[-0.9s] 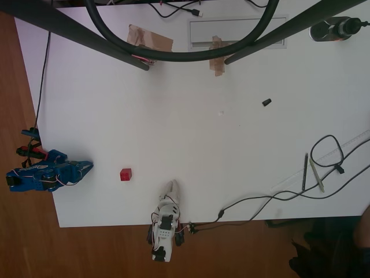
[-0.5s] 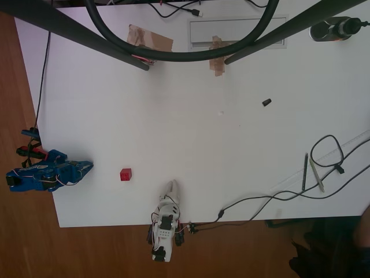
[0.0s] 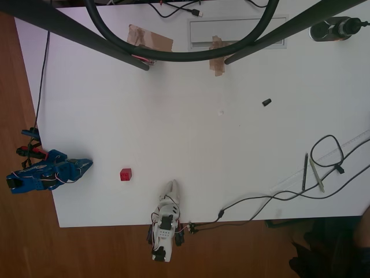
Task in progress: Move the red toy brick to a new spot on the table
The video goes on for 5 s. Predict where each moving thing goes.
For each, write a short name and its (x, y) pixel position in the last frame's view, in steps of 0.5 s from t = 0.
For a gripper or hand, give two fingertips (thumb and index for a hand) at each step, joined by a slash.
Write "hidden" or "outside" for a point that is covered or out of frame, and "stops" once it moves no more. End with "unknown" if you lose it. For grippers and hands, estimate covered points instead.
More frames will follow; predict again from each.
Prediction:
gripper: (95, 162)/(95, 162) (95, 162)/(95, 162) (95, 162)/(95, 162) (95, 162)/(95, 162) (95, 165)/(95, 165) (109, 168)/(110, 164) (122, 176)/(124, 165) (126, 179)/(128, 166) (130, 182)/(133, 169) (130, 189)/(134, 176) (128, 185)/(130, 180)

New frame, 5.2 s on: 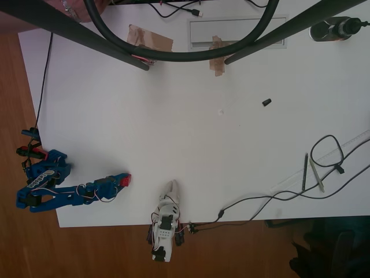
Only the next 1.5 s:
red toy brick: (125, 180) (114, 213) (87, 220) (87, 221)
human hand: outside (54, 28)/(61, 41) (38, 44)/(47, 51) (36, 35)/(47, 38)
gripper: (128, 185)/(131, 179) (116, 218)/(122, 215) (85, 225)/(92, 225) (80, 225)/(90, 226)

